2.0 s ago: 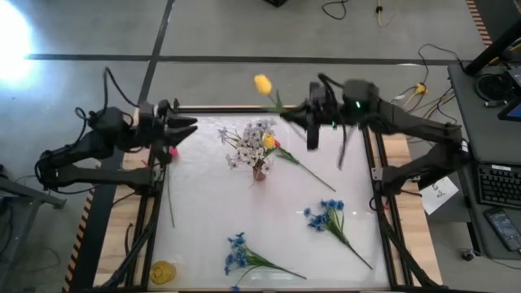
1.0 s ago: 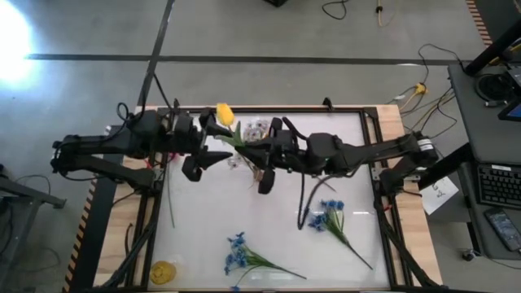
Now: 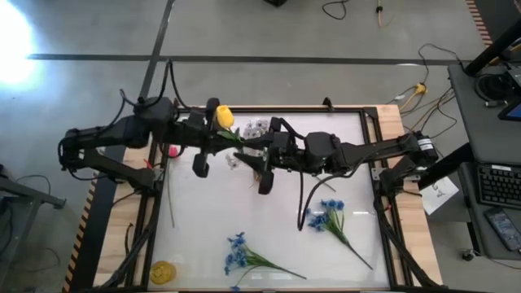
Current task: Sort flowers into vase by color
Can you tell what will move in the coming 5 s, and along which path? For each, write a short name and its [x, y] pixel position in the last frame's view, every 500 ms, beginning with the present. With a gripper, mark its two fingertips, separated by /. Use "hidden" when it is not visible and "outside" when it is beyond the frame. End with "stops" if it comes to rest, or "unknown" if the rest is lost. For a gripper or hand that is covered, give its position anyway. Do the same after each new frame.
yellow tulip: [238, 142] [197, 138] [196, 151] [203, 155] [216, 153] [229, 150] [240, 148] [241, 148] [242, 147] [247, 147] [251, 146]
robot's left gripper: [243, 139]/[243, 140] [197, 134]/[197, 134] [204, 153]/[204, 153] [214, 156]/[214, 156] [231, 151]/[231, 151] [238, 151]/[238, 151] [243, 147]/[243, 147] [245, 147]/[245, 147] [247, 145]/[247, 145] [253, 146]/[253, 146] [255, 143]/[255, 143]
robot's right gripper: [234, 154]/[236, 144] [263, 153]/[266, 128] [273, 137]/[280, 115] [274, 133]/[281, 113] [273, 134]/[281, 113] [274, 134]/[285, 116] [283, 133]/[294, 116] [292, 154]/[302, 138] [285, 178]/[292, 163] [279, 173]/[285, 159] [277, 170]/[284, 153]

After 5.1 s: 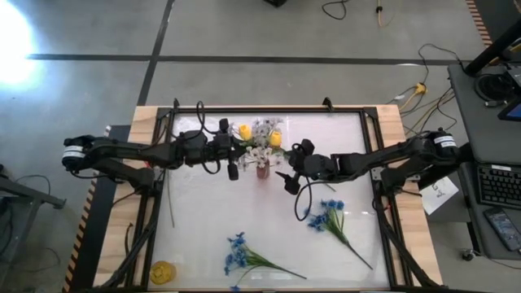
robot's left gripper: [256, 144]/[256, 144] [260, 143]/[260, 143] [264, 139]/[264, 139] [264, 139]/[267, 145] [254, 134]/[259, 146] [252, 126]/[256, 136] [257, 131]/[257, 131] [258, 135]/[259, 137] [242, 136]/[246, 147] [202, 162]/[208, 170] [182, 155]/[193, 158]
robot's right gripper: [275, 171]/[282, 154] [267, 172]/[274, 156] [260, 172]/[266, 157] [260, 172]/[266, 157] [260, 172]/[266, 156] [260, 172]/[266, 156] [260, 172]/[266, 156] [260, 172]/[266, 156] [263, 171]/[270, 155] [268, 175]/[274, 159] [290, 175]/[299, 160]

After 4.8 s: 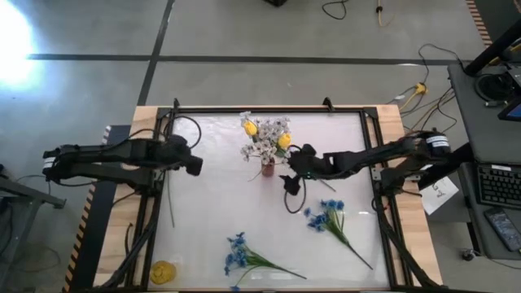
red flower with thin stem: [169, 180] [169, 180] [169, 180] [172, 176] [188, 179] [180, 202] [153, 236] [143, 253] [144, 259] [146, 259] [148, 253]
robot's left gripper: [186, 158]/[197, 161] [171, 158]/[183, 161] [168, 161]/[172, 163] [173, 157]/[174, 157] [202, 154]/[202, 154] [191, 195]/[191, 195] [148, 233]/[148, 233] [145, 253]/[145, 253] [137, 261]/[137, 261] [146, 257]/[139, 260] [139, 260]/[127, 265]
robot's right gripper: [279, 175]/[286, 160] [301, 165]/[311, 150] [311, 156]/[319, 138] [316, 152]/[325, 133] [310, 141]/[319, 122] [291, 157]/[302, 145] [289, 179]/[302, 169] [285, 188]/[299, 180] [281, 192]/[294, 185] [275, 200]/[289, 189] [275, 199]/[289, 186]

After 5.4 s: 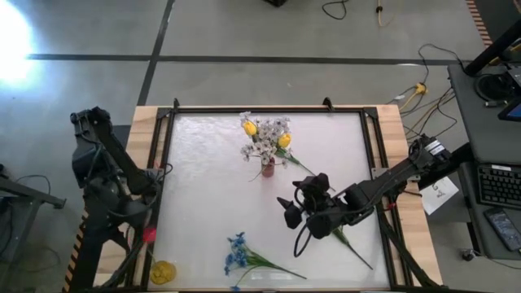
red tulip with leaves: [296, 162] [296, 162] [296, 162] [296, 162] [296, 160] [299, 179] [301, 198] [292, 211] [247, 203] [228, 195] [224, 194]
robot's left gripper: [141, 242]/[129, 252] [158, 171]/[154, 183] [177, 158]/[178, 164] [188, 147]/[191, 149] [213, 139]/[215, 142] [217, 133]/[218, 137] [217, 138]/[217, 147] [219, 147]/[216, 158] [222, 172]/[215, 187] [220, 175]/[213, 188] [214, 183]/[214, 183]
robot's right gripper: [277, 198]/[291, 184] [290, 190]/[304, 177] [291, 179]/[300, 164] [291, 161]/[297, 149] [285, 158]/[290, 150] [296, 159]/[296, 159] [313, 176]/[313, 176] [285, 212]/[285, 212] [234, 195]/[234, 195] [216, 188]/[216, 188] [214, 188]/[215, 187]

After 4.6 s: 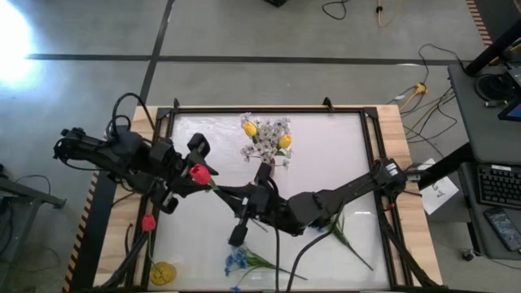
red tulip with leaves: [224, 194] [215, 196] [173, 212] [136, 257] [131, 280] [135, 280] [144, 275] [154, 269] [164, 264] stops
blue flower bunch: [254, 260] [254, 260] [254, 260] [254, 260] [254, 260] [254, 260] [254, 260] [254, 260] [254, 260] [253, 259] [244, 247]
robot's left gripper: [217, 175]/[211, 186] [212, 185]/[212, 185] [166, 204]/[166, 204] [124, 263]/[124, 263] [125, 286]/[125, 286] [126, 286]/[126, 286] [135, 266]/[128, 271] [123, 252]/[109, 262] [147, 204]/[138, 216] [147, 211]/[140, 219] [152, 197]/[146, 206]
robot's right gripper: [215, 188]/[215, 188] [213, 191]/[215, 185] [219, 209]/[230, 184] [225, 198]/[237, 177] [225, 189]/[238, 171] [226, 190]/[238, 172] [223, 195]/[236, 176] [234, 208]/[246, 187] [249, 252]/[254, 232] [257, 269]/[259, 251] [250, 252]/[251, 250]

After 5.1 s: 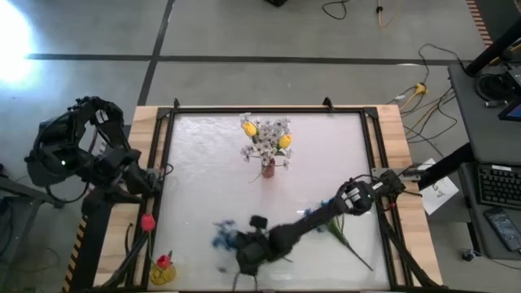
blue flower bunch: [243, 244] [210, 199] [196, 205] [193, 208] [191, 208] [178, 210] [157, 222] [147, 241] [142, 256] [142, 257] [139, 253]
robot's left gripper: [152, 193]/[145, 203] [151, 185]/[144, 196] [168, 188]/[163, 206] [187, 197]/[184, 216] [200, 206]/[200, 211] [192, 204]/[192, 204] [151, 224]/[151, 224] [138, 249]/[138, 249] [145, 253]/[145, 253] [143, 258]/[143, 258] [139, 252]/[139, 252]
robot's right gripper: [243, 245]/[244, 244] [213, 202]/[213, 201] [198, 208]/[198, 208] [194, 211]/[194, 211] [194, 217]/[195, 215] [198, 237]/[202, 217] [218, 242]/[226, 219] [225, 231]/[236, 214] stops

